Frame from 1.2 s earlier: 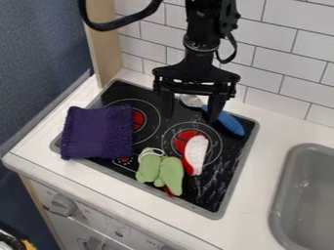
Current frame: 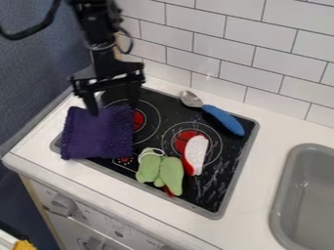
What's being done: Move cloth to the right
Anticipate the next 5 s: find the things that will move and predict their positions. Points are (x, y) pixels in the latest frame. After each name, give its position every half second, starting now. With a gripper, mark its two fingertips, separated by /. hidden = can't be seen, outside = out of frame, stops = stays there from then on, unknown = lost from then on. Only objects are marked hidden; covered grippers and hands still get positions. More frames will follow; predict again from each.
purple cloth: (98, 133) (98, 133) (98, 133) (99, 128) (105, 120) (115, 108) (122, 108) (138, 117) (155, 131) (164, 141) (164, 141)
red and white toy sushi: (195, 155) (195, 155) (195, 155) (195, 155) (195, 155) (195, 155) (195, 155) (195, 155) (200, 158) (212, 164) (212, 164)
black robot gripper: (94, 116)/(133, 109) (80, 127)/(119, 120) (75, 133)/(113, 127) (79, 128)/(116, 122) (87, 116)/(123, 113) (98, 104)/(131, 102) (105, 108)/(138, 104) (121, 118)/(155, 115) (140, 131)/(176, 130) (149, 138)/(188, 138) (148, 128)/(188, 124)

